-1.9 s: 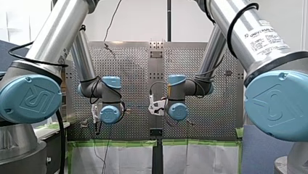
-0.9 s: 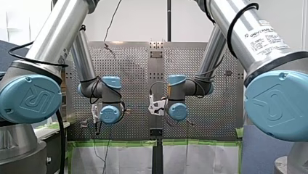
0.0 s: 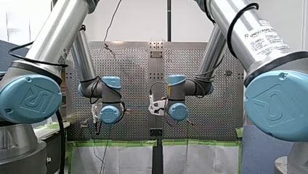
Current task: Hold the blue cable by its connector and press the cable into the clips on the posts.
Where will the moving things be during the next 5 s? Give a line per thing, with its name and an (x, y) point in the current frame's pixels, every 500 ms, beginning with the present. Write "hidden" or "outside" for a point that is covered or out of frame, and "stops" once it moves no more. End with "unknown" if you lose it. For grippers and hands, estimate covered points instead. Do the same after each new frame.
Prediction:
robot's left gripper: (121, 106) (121, 106) (121, 106) (121, 106) (121, 106) (121, 107) (121, 112) (121, 113) (121, 113) (121, 107) (117, 95)
robot's right gripper: (164, 103) (164, 103) (164, 103) (164, 103) (164, 103) (164, 103) (164, 103) (161, 110) (161, 120) (159, 114) (153, 90)

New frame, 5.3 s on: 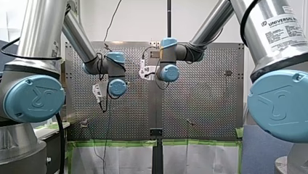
blue cable: (109, 116) (107, 110) (95, 104) (89, 101) (87, 100) (83, 99) (80, 99) (82, 99) (86, 99) (84, 99) (90, 99)
robot's left gripper: (117, 84) (113, 66) (108, 44) (104, 40) (103, 47) (98, 47) stops
robot's right gripper: (152, 74) (149, 59) (147, 59) (144, 53) (142, 42) (135, 41) (137, 42) (136, 44) (137, 42) (137, 47) (142, 47)

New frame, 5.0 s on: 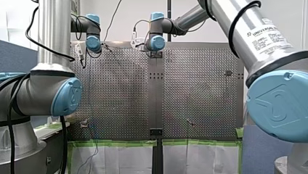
robot's left gripper: (98, 49) (98, 51) (99, 52) (97, 55) (97, 58) (100, 49) (100, 45) (101, 47) (102, 45) (103, 44) (113, 42)
robot's right gripper: (142, 47) (144, 52) stops

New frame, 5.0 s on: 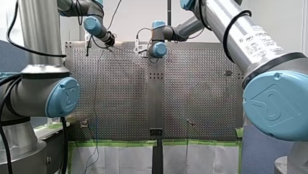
blue cable: (95, 97) (95, 97) (95, 97) (95, 97) (95, 97) (95, 97) (95, 97) (95, 97) (94, 95) (93, 91) (93, 87)
robot's left gripper: (113, 42) (118, 46) (115, 47) (115, 48) (115, 47) (114, 45) (115, 45) (116, 47) (124, 60) (132, 76) (132, 82)
robot's right gripper: (143, 54) (145, 54) (145, 54) (145, 54) (145, 54) (145, 55) (146, 55) (146, 57) (153, 66) (159, 74) (161, 82)

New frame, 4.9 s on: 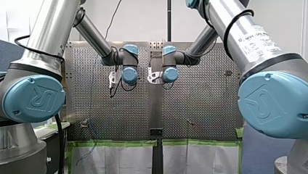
blue cable: (92, 87) (95, 85) (99, 85) (107, 87) (115, 89) (120, 90) (124, 91) (128, 92) (131, 92) (133, 93) (135, 94)
robot's left gripper: (132, 81) (135, 89) (137, 99) (139, 104) (143, 113) (151, 121) (161, 127) (167, 130) (174, 131) (180, 125) (180, 125)
robot's right gripper: (161, 80) (163, 88) (169, 103) (178, 120) (190, 125) (199, 129) (203, 131) (211, 126) (216, 122) (220, 127) (221, 125)

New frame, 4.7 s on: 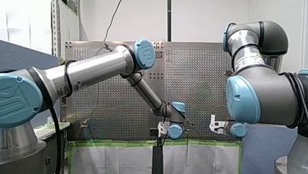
robot's left gripper: (180, 126) (180, 127) (179, 126) (180, 127) (182, 126) (182, 123) (179, 123) (176, 123) (174, 130) (178, 127) (183, 121)
robot's right gripper: (220, 126) (221, 124) (222, 123) (222, 122) (223, 121) (222, 120) (222, 120) (221, 119) (222, 116) stops

